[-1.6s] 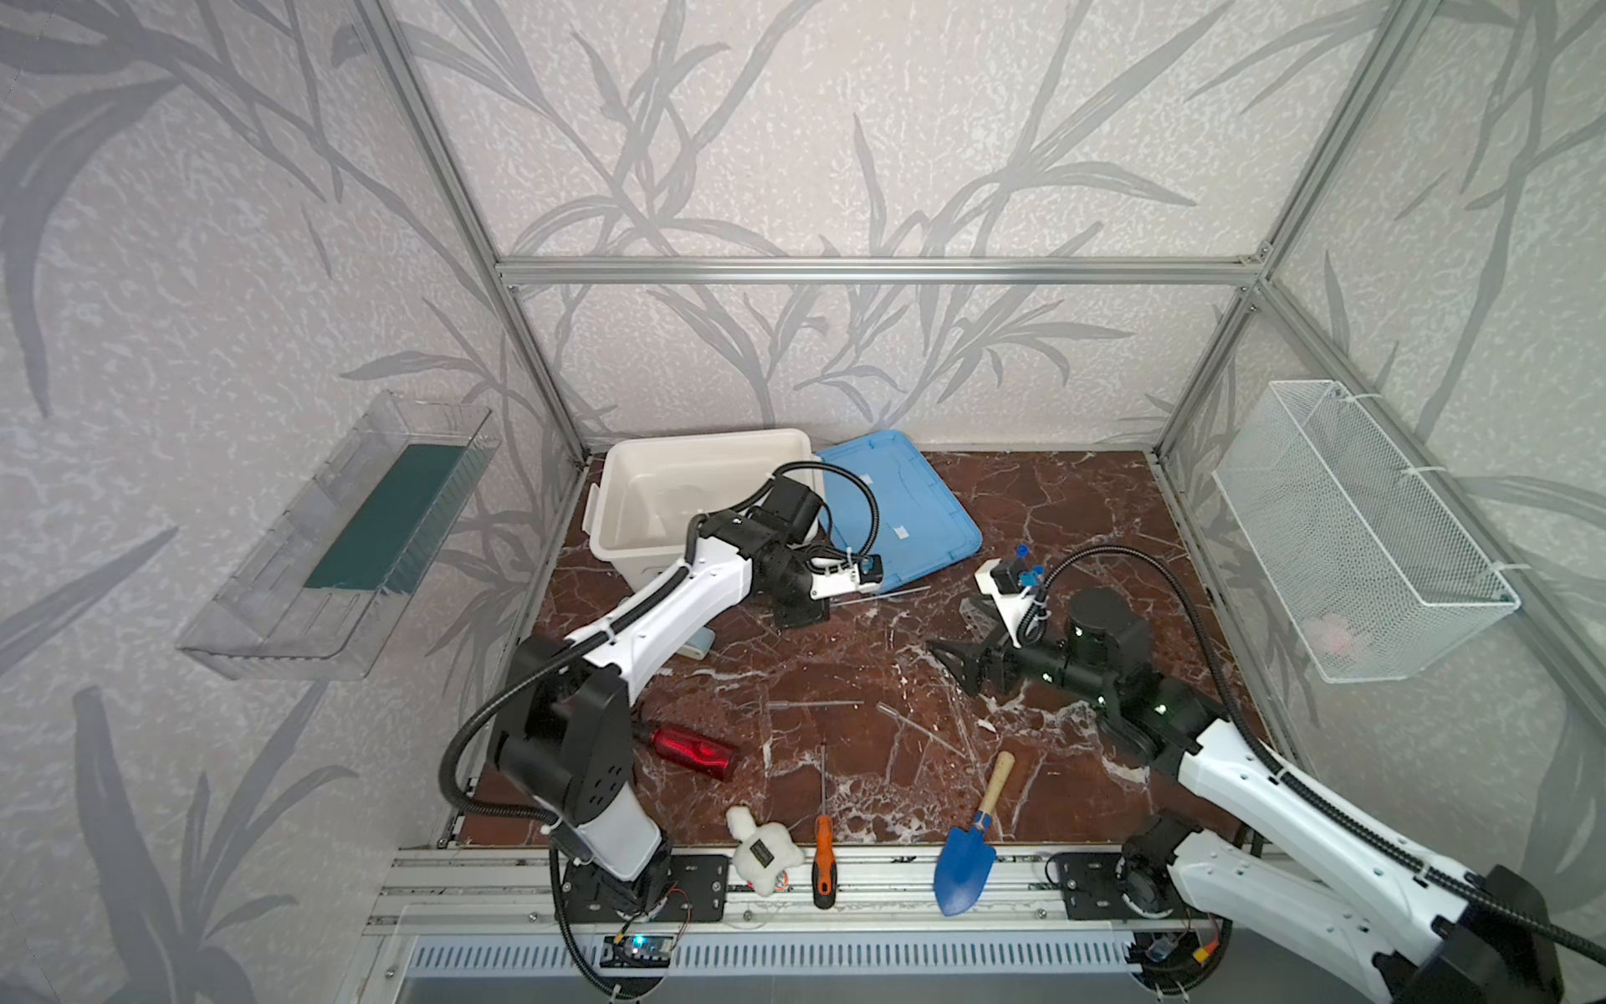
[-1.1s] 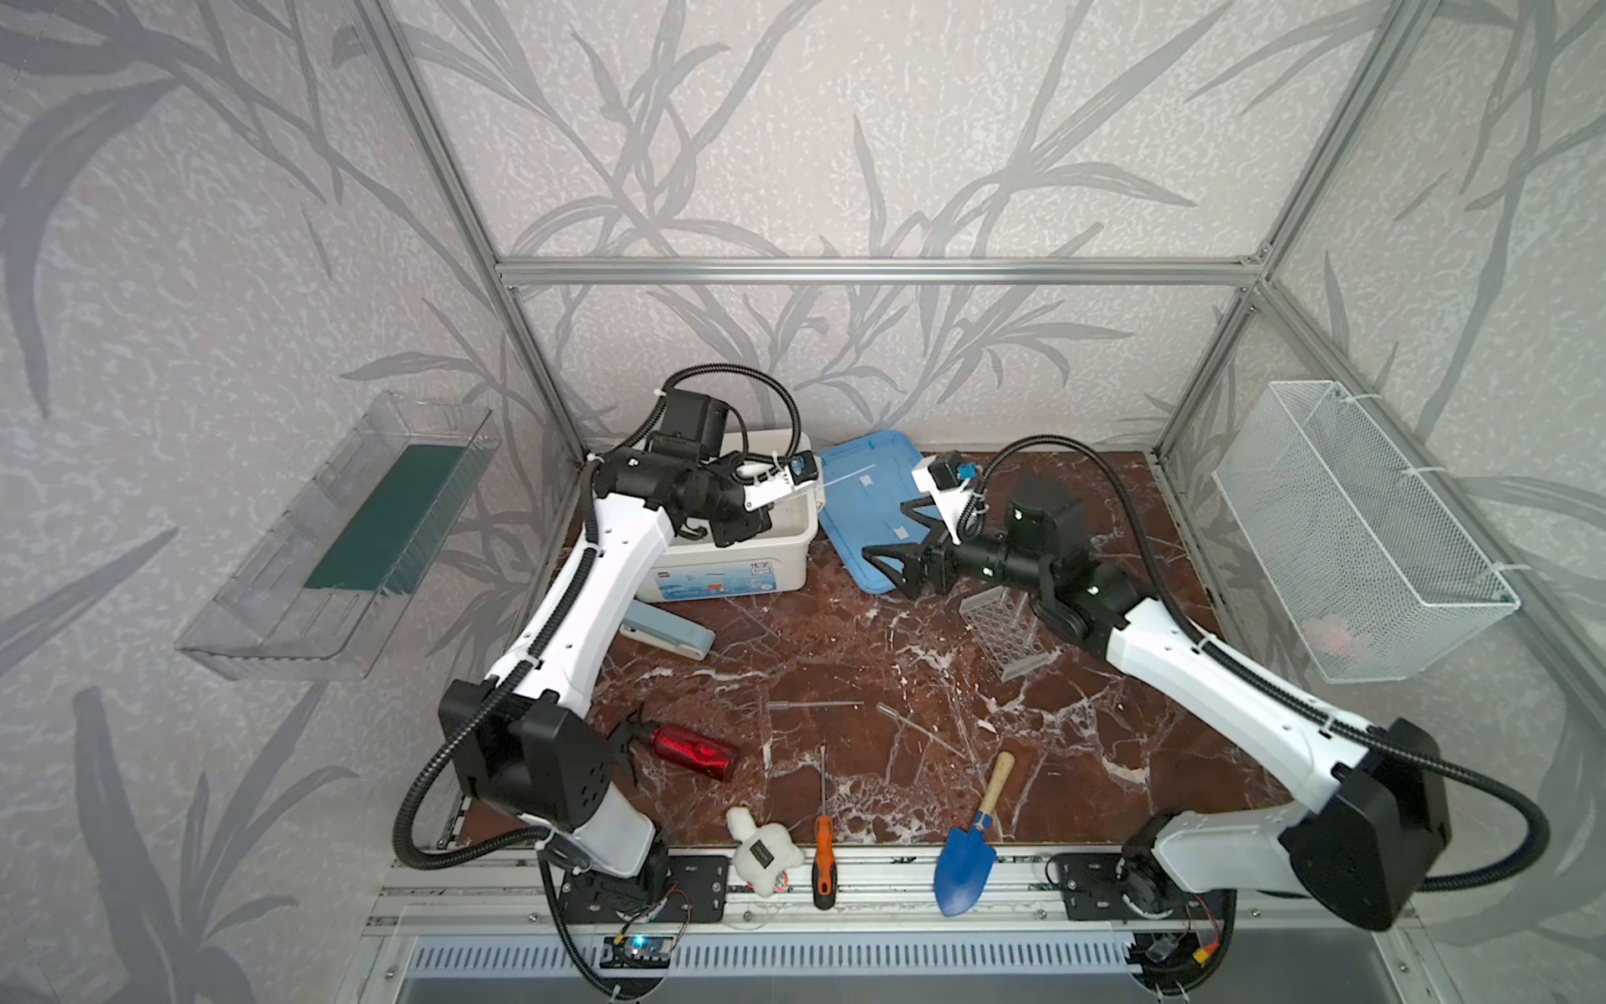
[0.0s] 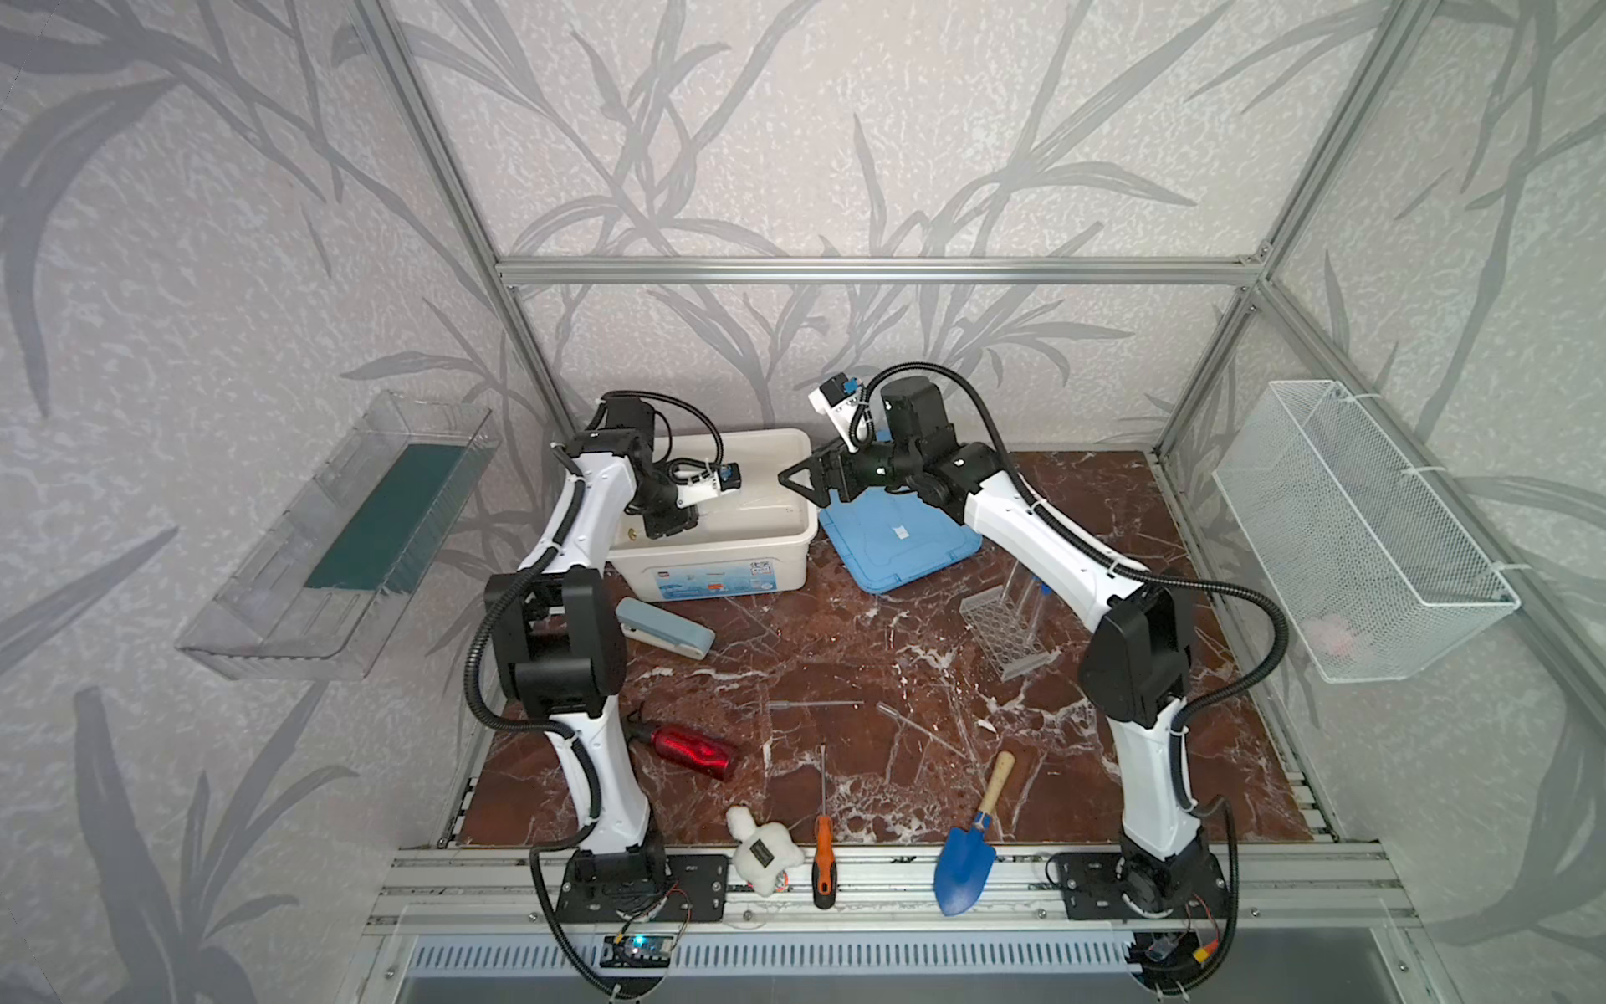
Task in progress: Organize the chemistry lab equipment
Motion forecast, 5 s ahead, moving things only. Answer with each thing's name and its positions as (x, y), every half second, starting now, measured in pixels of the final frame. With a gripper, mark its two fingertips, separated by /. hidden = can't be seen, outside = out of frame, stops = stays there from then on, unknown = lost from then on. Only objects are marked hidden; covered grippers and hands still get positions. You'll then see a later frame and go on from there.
robot's left gripper: (699, 517)/(699, 518) (703, 533)/(703, 534) (715, 547)/(715, 548) (706, 552)/(705, 559) (702, 537)/(702, 549) (707, 464)/(712, 499) (719, 428)/(756, 483) (720, 466)/(796, 475) (749, 637)/(796, 600) (762, 697)/(786, 656) (772, 714)/(786, 682)
robot's right gripper: (779, 479)/(810, 457) (756, 509)/(787, 477) (765, 516)/(796, 485) (769, 518)/(800, 488) (770, 516)/(801, 487) (790, 509)/(829, 473) (861, 540)/(909, 498) (904, 587)/(957, 553) (918, 635)/(974, 608) stops

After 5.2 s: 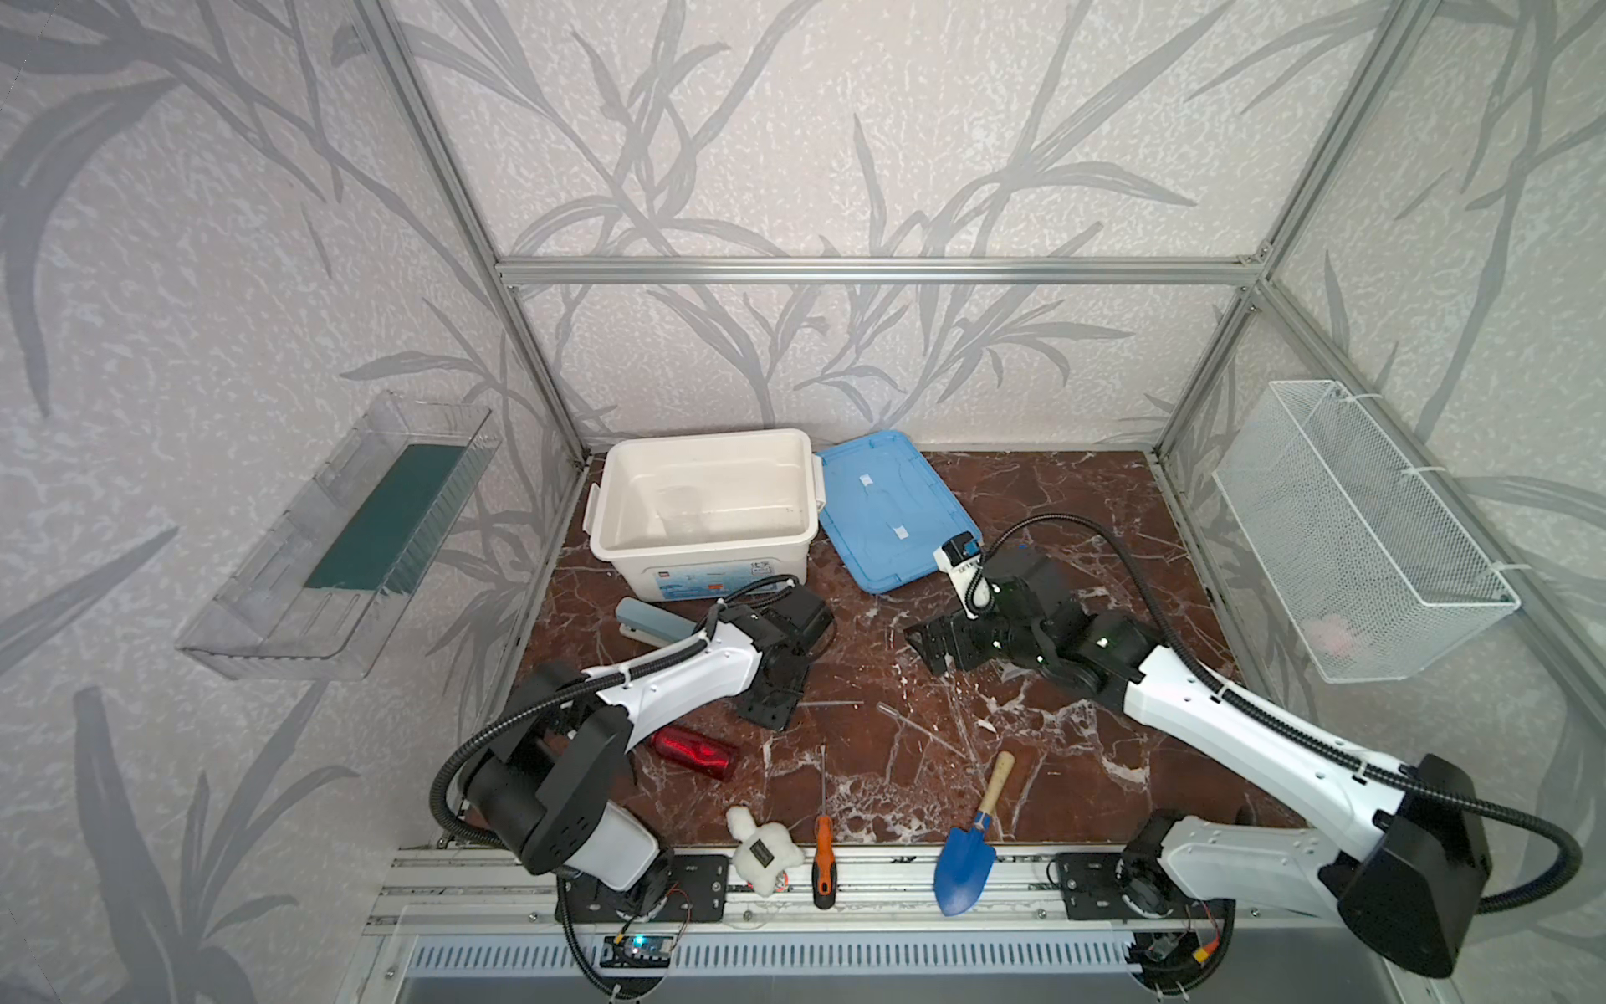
thin clear pipette: (811, 705) (811, 705) (808, 720) (804, 697) (796, 633) (782, 546) (772, 494) (780, 477) hidden hidden hidden
robot's left gripper: (776, 722)/(788, 691) (779, 723)/(784, 709) (776, 714)/(779, 707) (778, 676)/(782, 670) (768, 596)/(771, 593) (750, 489)/(751, 488) (759, 436)/(760, 436) (784, 471)/(785, 470) (789, 503)/(790, 502) (792, 522)/(794, 521) (783, 527)/(796, 523)
robot's right gripper: (906, 635)/(960, 608) (906, 636)/(960, 608) (905, 636)/(960, 608) (903, 634)/(957, 605) (876, 607)/(919, 571) (823, 541)/(859, 502) (796, 484)/(841, 463) (777, 486)/(818, 468) (774, 491)/(817, 474) stops

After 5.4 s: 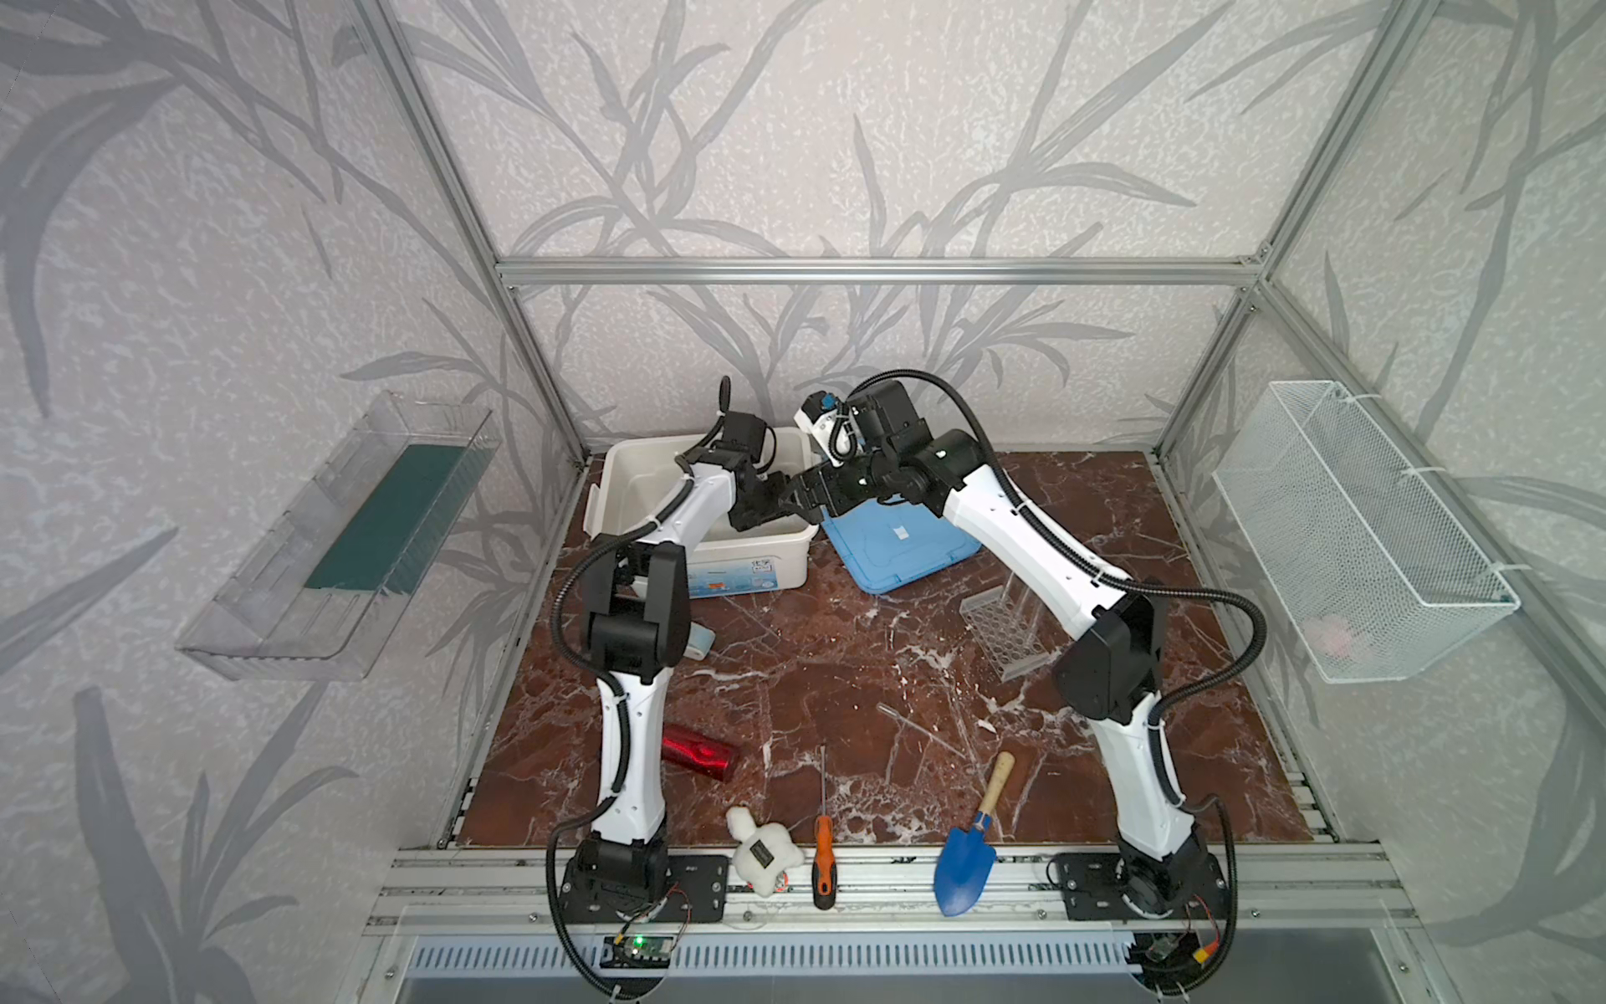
thin clear pipette: (921, 730) (921, 730) (921, 730) (921, 730) (921, 730) (921, 730) (916, 735) (898, 713) (871, 650) (802, 559) (767, 495)
robot's left gripper: (765, 518)/(798, 506) (736, 472)/(794, 453) (794, 538)/(853, 526) (843, 660)/(881, 640) (868, 712)/(891, 686) (884, 719)/(899, 700) (889, 716)/(893, 710) (877, 694)/(880, 691) (849, 612)/(852, 611) (782, 496)/(784, 495) (758, 437)/(760, 437)
robot's right gripper: (780, 501)/(821, 479) (838, 523)/(889, 496) (930, 620)/(987, 597) (966, 685)/(1025, 664) (977, 693)/(1037, 673) (975, 693)/(1034, 670) (978, 691)/(1038, 668) (977, 689)/(1037, 666) (963, 661)/(1020, 640) (889, 571)/(938, 549) (827, 503)/(874, 485)

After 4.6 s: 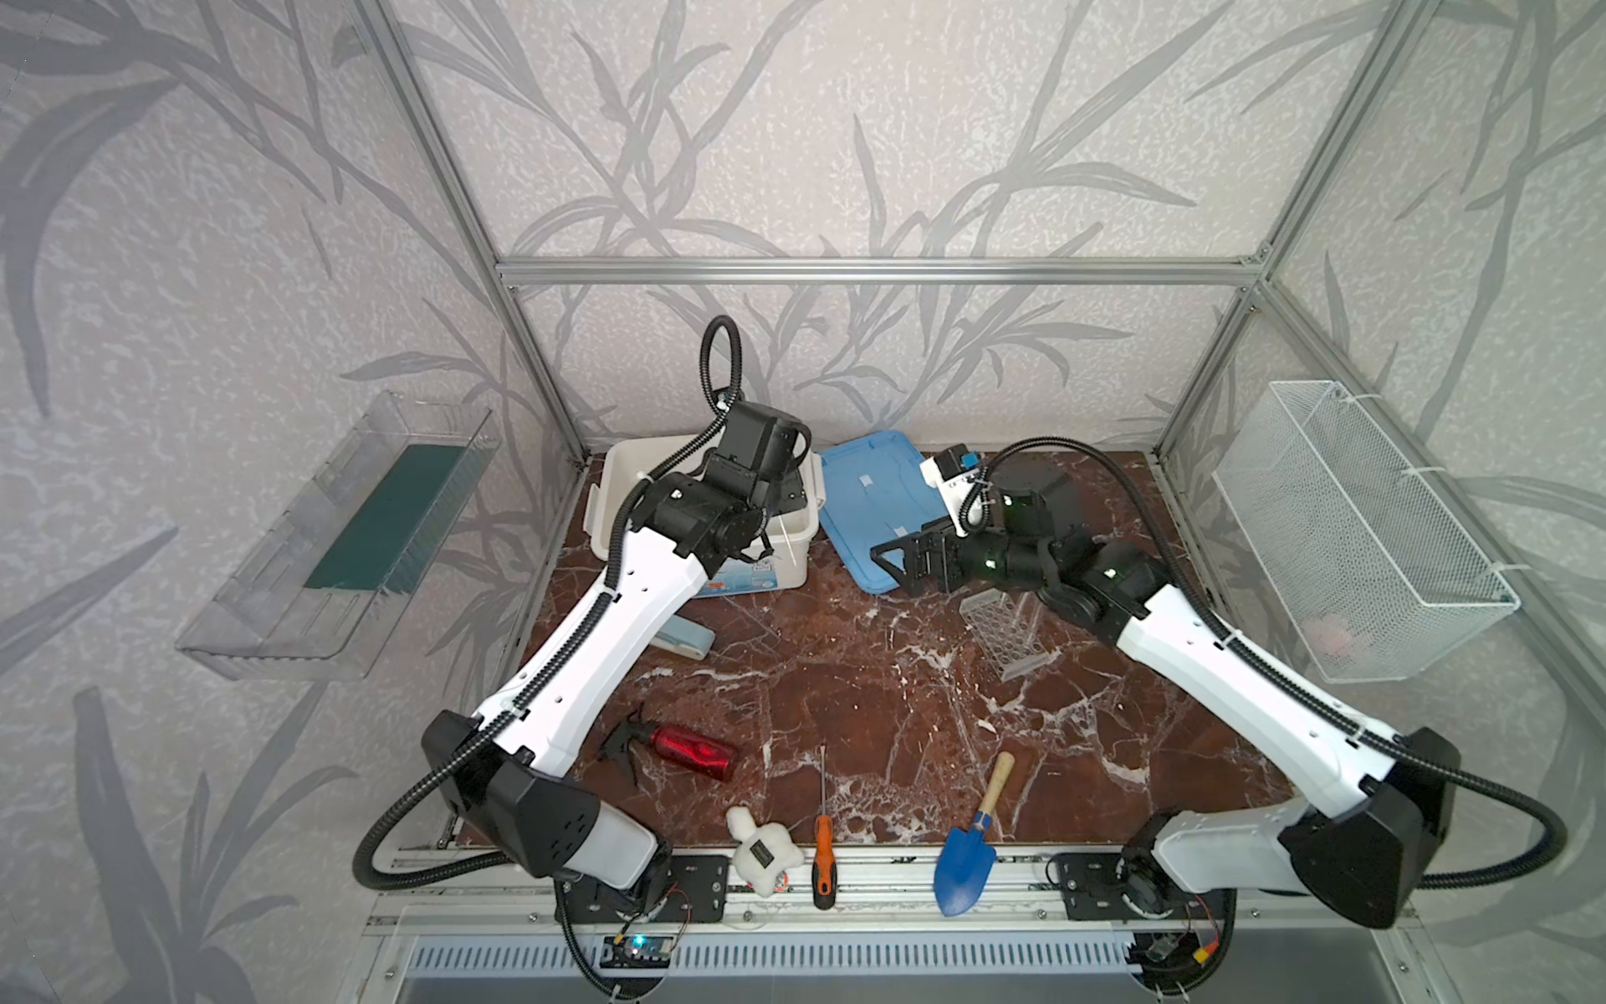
thin clear pipette: (785, 540) (763, 484) (765, 493) hidden hidden hidden hidden hidden hidden hidden hidden
robot's left gripper: (768, 477)/(770, 477) (759, 433)/(760, 432) (763, 462)/(765, 462) (781, 489)/(782, 488) (791, 514)/(797, 512) (786, 518)/(803, 513) (758, 490)/(807, 476) (741, 498)/(795, 475) (810, 566)/(863, 552) (839, 589)/(892, 578) (857, 608)/(913, 601)
robot's right gripper: (874, 553)/(922, 531) (817, 496)/(862, 479) (774, 482)/(813, 472) (767, 491)/(808, 477) (768, 499)/(810, 482) (775, 507)/(817, 489) (795, 480)/(849, 458) (875, 484)/(938, 471) (920, 496)/(968, 491) (933, 510)/(973, 507) (950, 525)/(981, 524)

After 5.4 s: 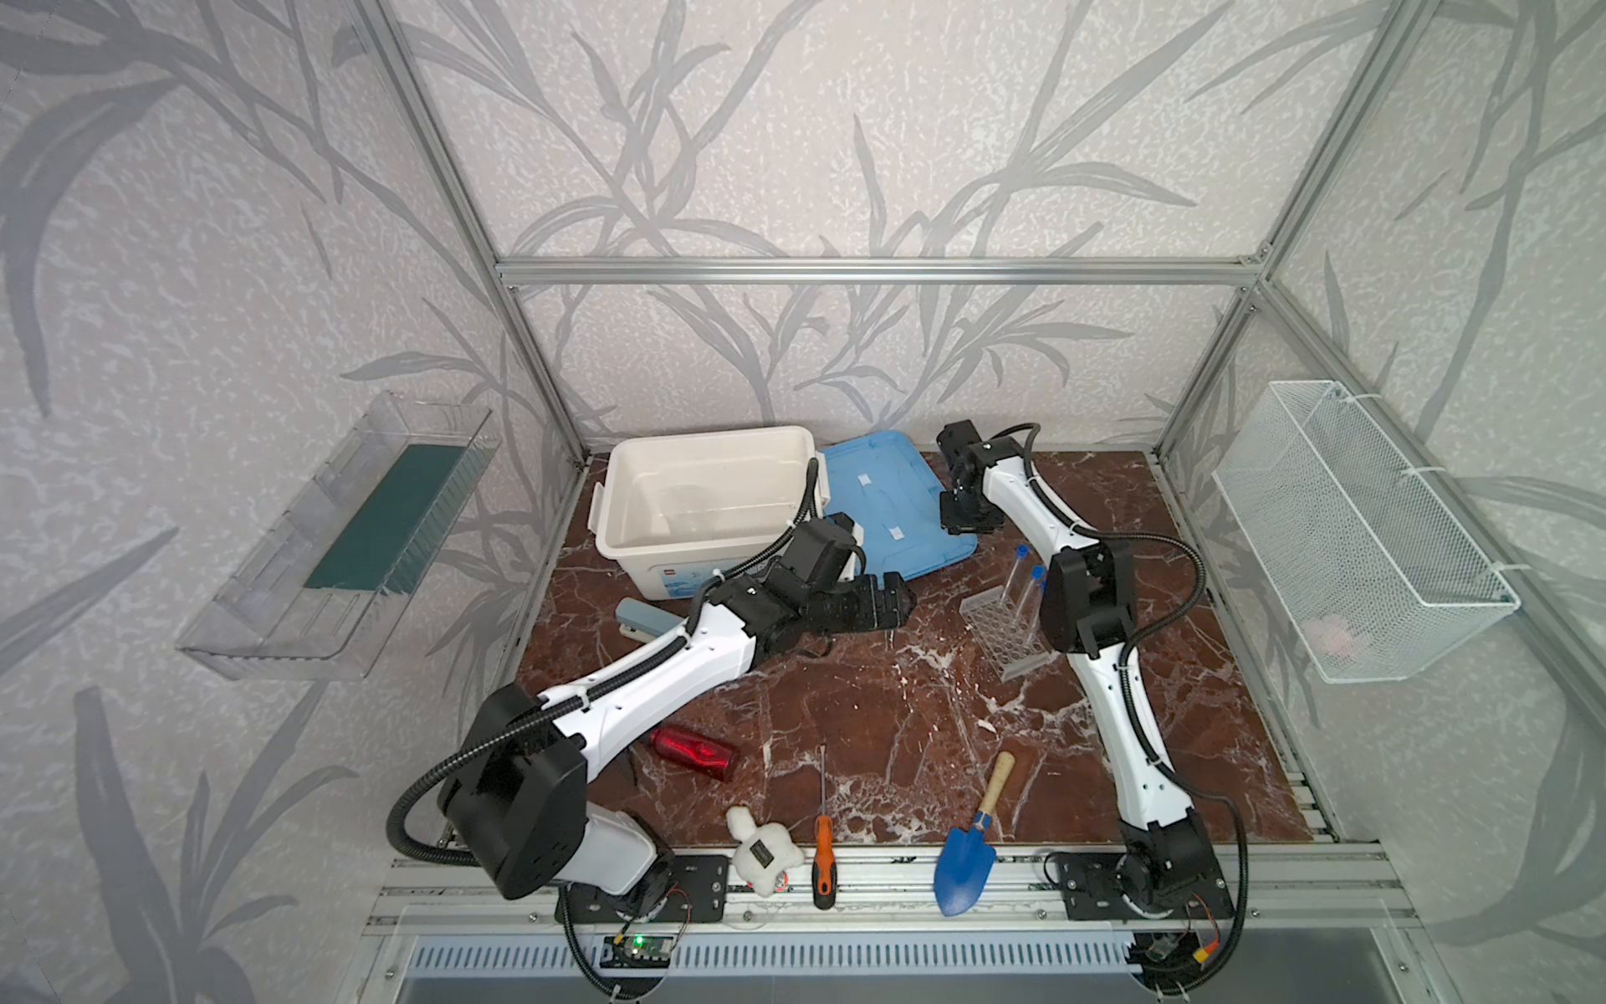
blue plastic lid: (896, 510) (893, 507) (895, 509) (897, 507) (900, 496) (920, 491) (947, 467) (956, 469) (944, 457) (919, 433) (887, 461)
robot's left gripper: (860, 610)/(917, 603) (862, 610)/(918, 602) (862, 610)/(918, 602) (861, 607)/(918, 600) (852, 603)/(911, 598) (845, 586)/(904, 581) (847, 582)/(900, 574) (874, 564)/(919, 552) (896, 551)/(905, 549) (849, 528)/(860, 530) (796, 553)/(807, 560)
robot's right gripper: (957, 530)/(975, 530) (963, 536)/(969, 536) (967, 551)/(973, 550) (969, 556)/(973, 555) (972, 530)/(975, 529) (999, 517)/(1002, 517) (1043, 513)/(1046, 512) (1065, 528)/(1068, 528) (1043, 547)/(1047, 548) (997, 506)/(1049, 521) (1014, 395)/(1052, 421)

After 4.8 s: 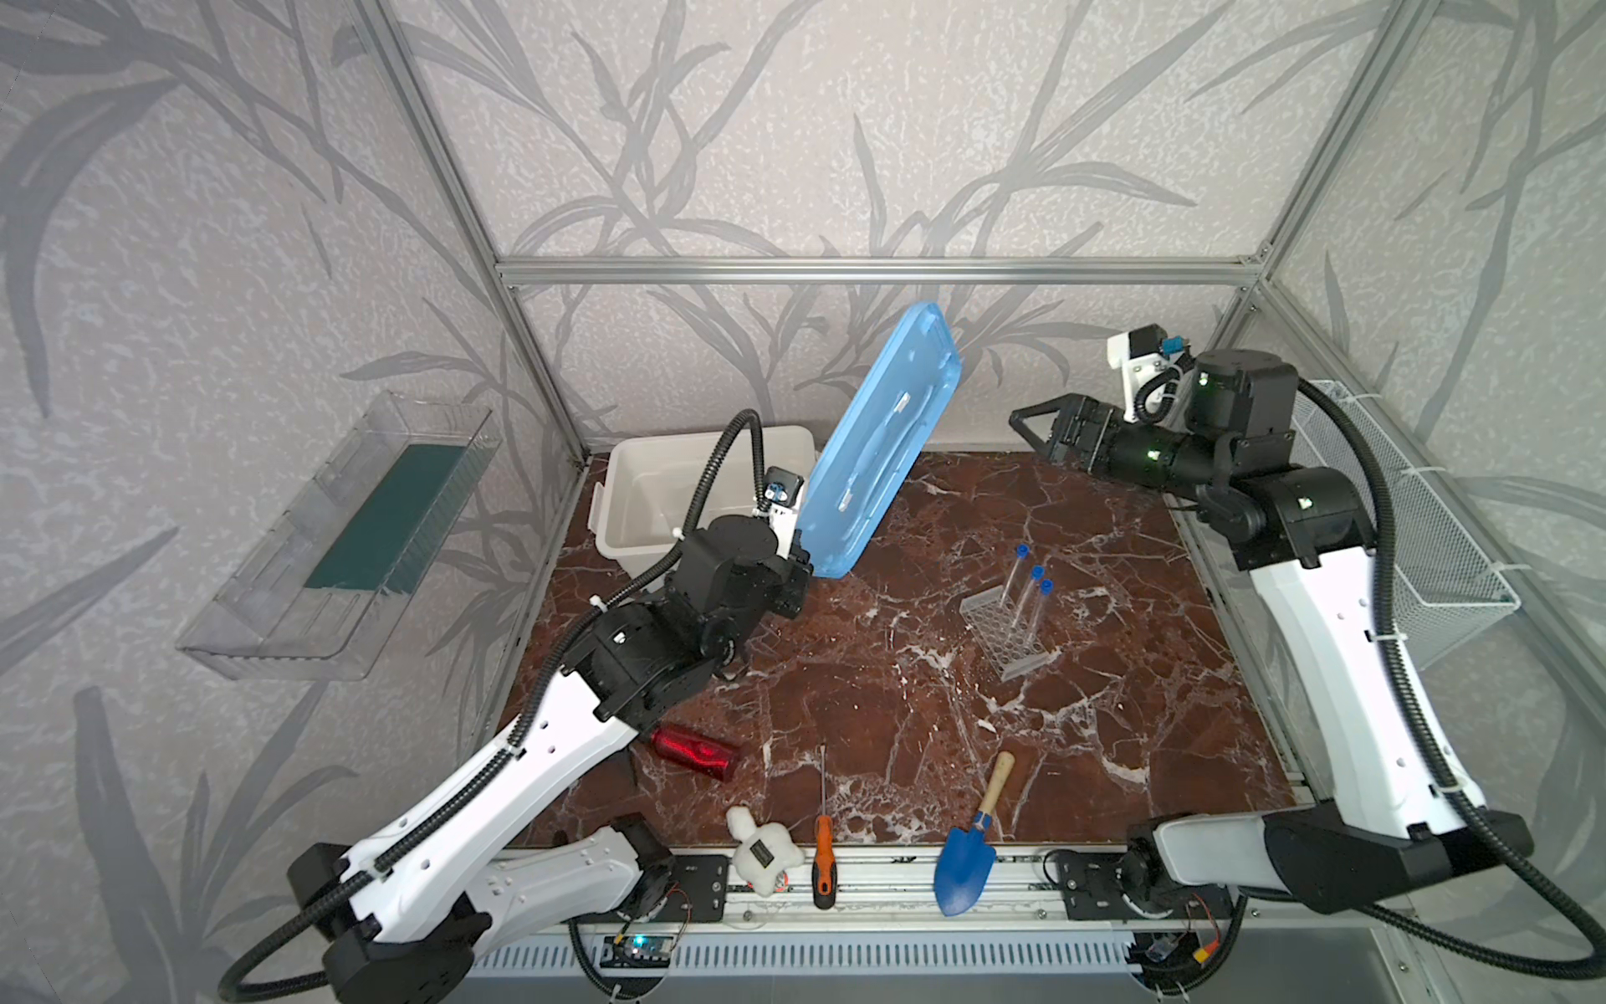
blue plastic lid: (878, 442) (899, 489) (921, 536) (922, 545) (908, 539) (893, 535) (879, 535) (891, 531) (941, 511) (961, 492) (936, 497)
robot's left gripper: (790, 531)/(801, 536) (808, 575)/(817, 583) (827, 596)/(835, 604) (834, 617)/(842, 624) (810, 610)/(819, 616) (815, 614)/(823, 621) (820, 615)/(843, 635) (818, 616)/(860, 650) (811, 618)/(866, 660) (828, 609)/(877, 621) (841, 628)/(883, 634)
robot's right gripper: (1014, 417)/(1058, 436) (997, 420)/(1033, 451) (983, 460)/(1004, 486) (973, 461)/(989, 491) (982, 449)/(1004, 480) (980, 462)/(991, 480) (974, 464)/(980, 475) (983, 454)/(986, 464) (989, 419)/(989, 423) (964, 442)/(964, 445) (949, 438)/(949, 441)

